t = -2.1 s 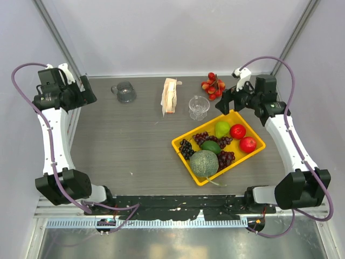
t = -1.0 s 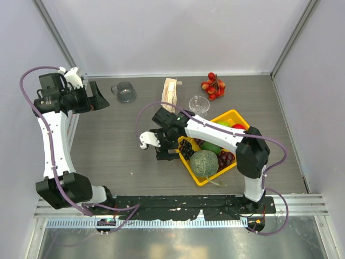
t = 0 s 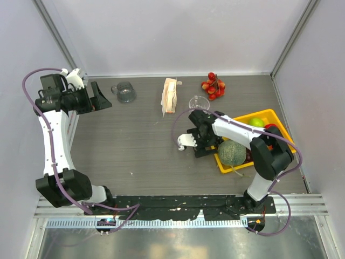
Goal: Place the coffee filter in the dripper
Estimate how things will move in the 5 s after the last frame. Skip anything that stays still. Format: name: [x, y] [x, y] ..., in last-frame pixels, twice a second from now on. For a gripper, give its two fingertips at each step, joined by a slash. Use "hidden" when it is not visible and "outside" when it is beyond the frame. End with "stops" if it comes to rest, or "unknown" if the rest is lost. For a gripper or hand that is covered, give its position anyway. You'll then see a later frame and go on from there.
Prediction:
grey glass pitcher: [125, 92] [125, 92] [125, 92] [125, 92] [126, 92] [131, 92] [141, 93] [141, 93] [142, 96] [142, 96] [141, 101]
robot's left gripper: [95, 108]/[111, 104] [91, 94]/[106, 97] [100, 86]/[110, 98] [109, 82]/[117, 96] [113, 83]/[119, 98] [121, 85]/[125, 98] [133, 86]/[138, 99] [130, 86]/[136, 100] [134, 99]/[138, 108] [133, 97]/[136, 101] [132, 101]/[133, 103]
robot's right gripper: [209, 154]/[203, 138] [207, 136]/[205, 119] [202, 130]/[205, 112] [204, 130]/[208, 112] [205, 130]/[208, 112] [206, 131]/[210, 113] stops

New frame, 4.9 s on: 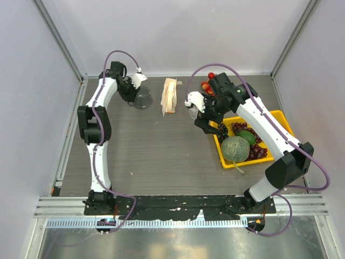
grey glass pitcher: [141, 98] [140, 130] [164, 145] [172, 149] stops
clear coffee dripper: [199, 107] [199, 107] [199, 107] [199, 107] [199, 107] [199, 107] [199, 108] [199, 108] [199, 112] [200, 117] [202, 121]
robot's left gripper: [133, 99]/[134, 101] [130, 131]/[131, 133] [154, 145]/[155, 148] [162, 147]/[162, 150] [162, 140]/[162, 156] [151, 118]/[159, 135] [149, 118]/[158, 134] [145, 121]/[154, 137] [143, 121]/[153, 137] [142, 121]/[152, 136] [140, 119]/[151, 134]
robot's right gripper: [206, 132]/[209, 115] [209, 125]/[216, 109] [212, 121]/[222, 108] [213, 124]/[223, 111] [213, 119]/[222, 106] [206, 102]/[220, 98] [197, 90]/[208, 87] [189, 97]/[198, 93] [188, 104]/[194, 101] [187, 115]/[190, 111] [186, 124]/[189, 117]

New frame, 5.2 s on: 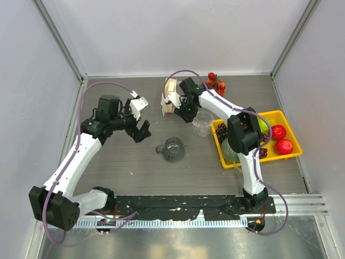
clear coffee dripper: [203, 123] [200, 124] [191, 126] [184, 126] [184, 126] [184, 126] [184, 127] [185, 127] [184, 124] [176, 127] [173, 138]
robot's left gripper: [140, 119]/[151, 134] [137, 117]/[148, 129] [130, 115]/[142, 125] [121, 112]/[134, 119] [144, 110]/[150, 123] [164, 122]/[164, 133] [171, 122]/[171, 131] [174, 125]/[175, 128] [172, 124]/[172, 124] [160, 125]/[160, 126] [159, 140]/[159, 141]
robot's right gripper: [188, 122]/[189, 117] [184, 122]/[185, 120] [173, 126]/[173, 123] [168, 123]/[169, 116] [196, 88]/[206, 77] [217, 94]/[231, 85] [218, 96]/[232, 88] [220, 99]/[234, 90] [219, 98]/[233, 90] [215, 99]/[229, 92] [213, 104]/[226, 98]

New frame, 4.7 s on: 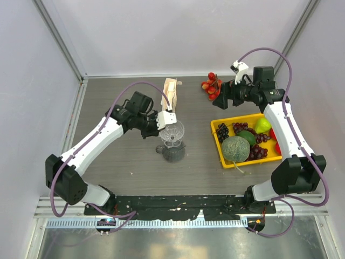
clear coffee dripper: [172, 133] [173, 142] [174, 141] stops
robot's left gripper: [158, 133]/[158, 134] [159, 141]/[159, 142] [159, 141]/[160, 141] [160, 138]/[161, 143] [160, 133]/[162, 148] [147, 119]/[155, 138] [135, 98]/[153, 107] [152, 111]/[159, 113] [158, 107]/[163, 107] [157, 109]/[162, 108] [158, 114]/[163, 114]
robot's right gripper: [214, 103]/[227, 97] [213, 104]/[226, 98] [213, 105]/[226, 99] [213, 105]/[226, 99] [213, 105]/[226, 99] [214, 101]/[228, 94] [210, 96]/[223, 88] [210, 99]/[224, 90] [212, 103]/[226, 95] stops

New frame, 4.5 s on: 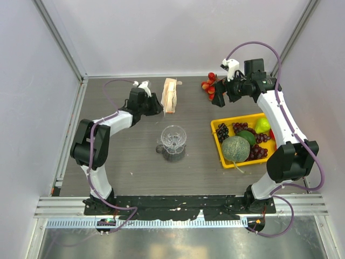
white paper coffee filter: [163, 101] [163, 104] [163, 106] [163, 106] [161, 98] [170, 100] [178, 106] [183, 106] [185, 94] [186, 94] [183, 108]
robot's left gripper: [157, 109]/[162, 108] [159, 113]/[164, 112] [158, 111]/[165, 110] [162, 114]/[162, 114] [161, 106]/[161, 106] [162, 107]/[162, 107] [172, 117]/[172, 117] [172, 104]/[174, 118] [167, 93]/[172, 107] [174, 99]/[174, 100] [166, 105]/[166, 106]
robot's right gripper: [213, 103]/[227, 95] [213, 103]/[227, 95] [213, 103]/[227, 95] [213, 103]/[227, 95] [213, 103]/[226, 95] [206, 105]/[215, 93] [192, 117]/[194, 96] [188, 111]/[188, 111] [184, 100]/[184, 100] [183, 107]/[184, 94] [192, 112]/[194, 88]

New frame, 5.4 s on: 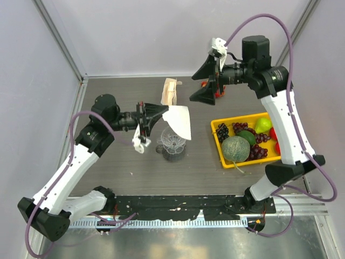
white paper coffee filter: [179, 120] [185, 127] [184, 119] [184, 112] [182, 105] [178, 101] [178, 103] [178, 106] [177, 108] [180, 108] [177, 102]
robot's left gripper: [168, 109]/[168, 109] [177, 118]/[177, 118] [179, 114]/[179, 114] [160, 94]/[159, 110] [149, 83]/[155, 107] [167, 94]/[171, 111] [164, 92]/[171, 110] [174, 108]/[174, 108] [176, 108]/[176, 108] [180, 108]/[180, 109] [175, 104]/[175, 104]
robot's right gripper: [190, 99]/[192, 79] [187, 121]/[183, 101] [183, 118]/[183, 116] [190, 108]/[190, 108] [193, 101]/[193, 101] [188, 104]/[188, 104] [189, 108]/[189, 108] [185, 108]/[185, 100] [179, 98]/[179, 98] [176, 100]/[176, 99] [184, 96]/[185, 82]

